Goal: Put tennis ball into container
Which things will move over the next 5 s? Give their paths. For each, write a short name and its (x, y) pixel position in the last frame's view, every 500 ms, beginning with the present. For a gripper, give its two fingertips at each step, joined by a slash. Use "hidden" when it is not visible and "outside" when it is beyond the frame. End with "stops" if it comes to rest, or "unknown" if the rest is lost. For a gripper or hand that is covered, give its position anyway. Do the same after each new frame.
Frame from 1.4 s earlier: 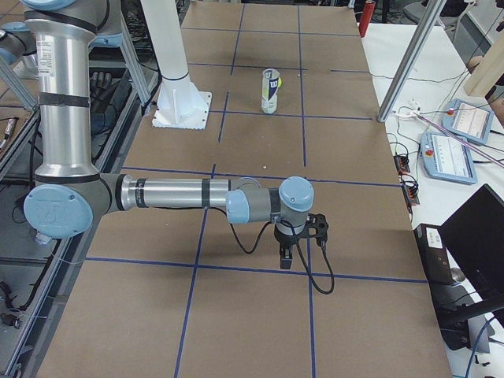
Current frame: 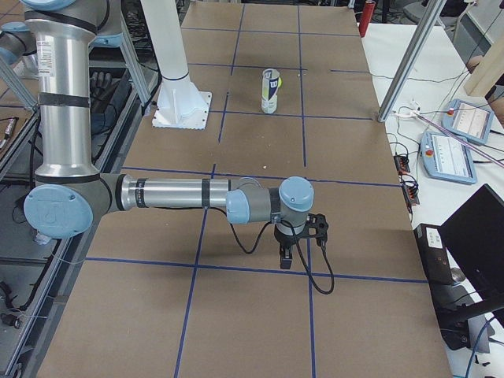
yellow tennis ball: (275, 82) (275, 82) (275, 82) (275, 82) (275, 82) (275, 82) (275, 82) (278, 73) (284, 46) (282, 24) (278, 43)
robot's left gripper: outside/(294, 4) (292, 19)/(291, 25) (287, 42)/(285, 50) (280, 64)/(278, 73) (276, 70)/(275, 79) (275, 77)/(274, 86) (274, 80)/(272, 88) (274, 78)/(274, 84) (284, 45)/(284, 51) (280, 24)/(280, 30) (275, 42)/(275, 49)

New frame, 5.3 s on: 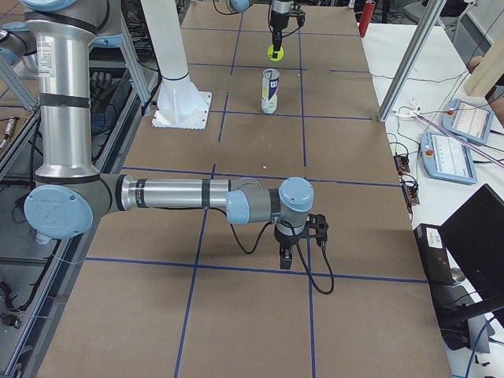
yellow tennis ball: (276, 53) (276, 60) (275, 66) (273, 71) (272, 77) stops
robot's left gripper: (273, 53)/(273, 59) (274, 62)/(275, 68) (273, 63)/(273, 70) (271, 64)/(271, 71) (271, 59)/(270, 68) (272, 50)/(270, 57) (294, 26)/(293, 34) (296, 1)/(294, 7) outside/(286, 0) outside/(284, 2) outside/(280, 4)

